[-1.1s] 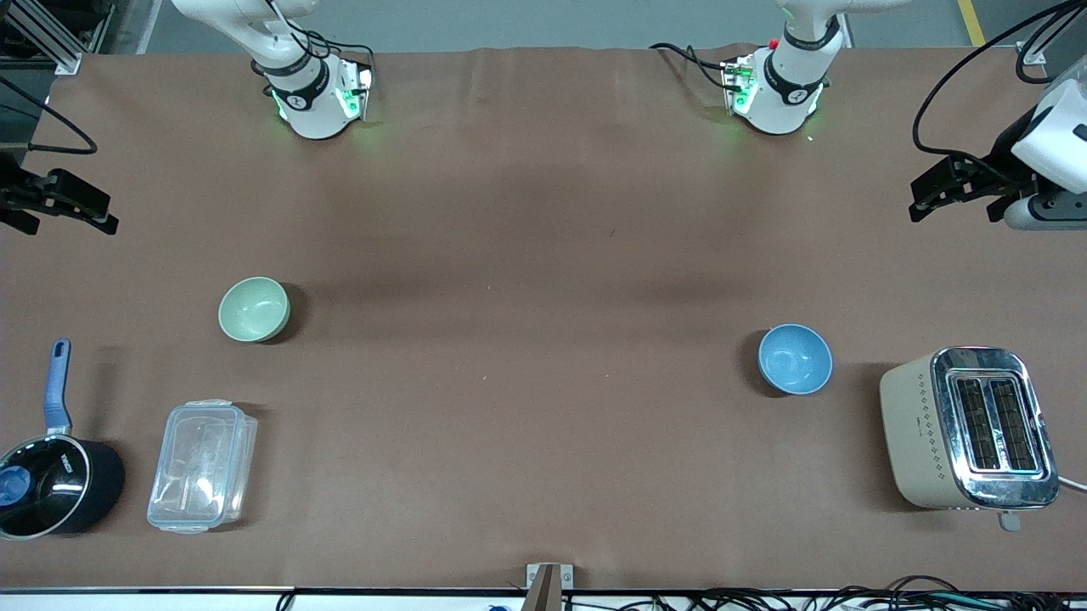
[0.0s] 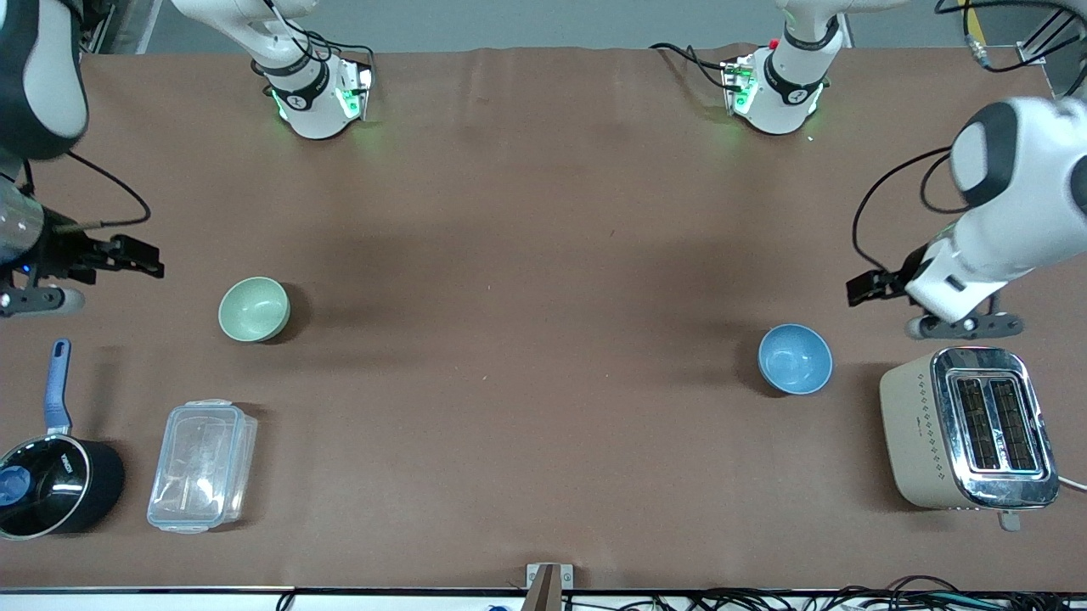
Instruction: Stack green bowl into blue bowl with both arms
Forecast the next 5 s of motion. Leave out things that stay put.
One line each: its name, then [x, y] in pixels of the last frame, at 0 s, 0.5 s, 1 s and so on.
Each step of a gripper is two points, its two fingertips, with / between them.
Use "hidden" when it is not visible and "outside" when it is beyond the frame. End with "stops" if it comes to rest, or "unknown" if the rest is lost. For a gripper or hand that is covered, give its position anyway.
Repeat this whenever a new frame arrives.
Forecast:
green bowl: [255, 309] [255, 309] [255, 309] [257, 307] [259, 305] [240, 296] [284, 288] [356, 292] [418, 309] [481, 326] [507, 336]
blue bowl: [795, 360] [795, 360] [792, 360] [713, 361] [635, 361] [541, 348] [509, 341] stops
robot's left gripper: [851, 303]/[907, 301] [813, 343]/[860, 342] [800, 360]/[830, 359] [808, 363]/[811, 362] [694, 362]/[696, 361] [546, 336]/[548, 335] [523, 333]/[537, 326] [601, 379]/[646, 357] [774, 368]/[834, 352] [882, 307]/[958, 304] [960, 240]/[1043, 245]
robot's right gripper: [98, 280]/[159, 273] [142, 298]/[191, 293] [193, 300]/[233, 299] [219, 305]/[244, 304] [230, 307]/[233, 307] [219, 304]/[221, 303] [235, 292]/[238, 292] [343, 288]/[346, 288] [447, 294]/[450, 295] [466, 321]/[469, 321] [475, 331]/[477, 332]

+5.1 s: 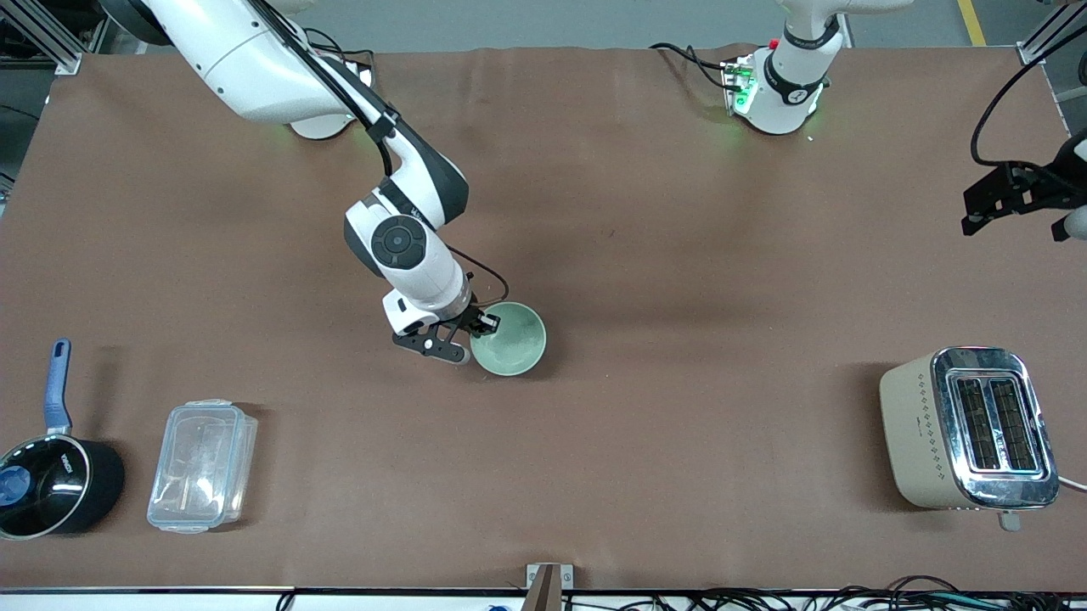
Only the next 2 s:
robot's left gripper: [968, 230]/[1051, 235] [942, 208]/[1022, 214] [937, 213]/[1015, 217] stops
robot's right gripper: [475, 332]/[478, 332] [472, 332]/[480, 334] [446, 324]/[486, 335] [283, 302]/[342, 319] [107, 252]/[177, 257]

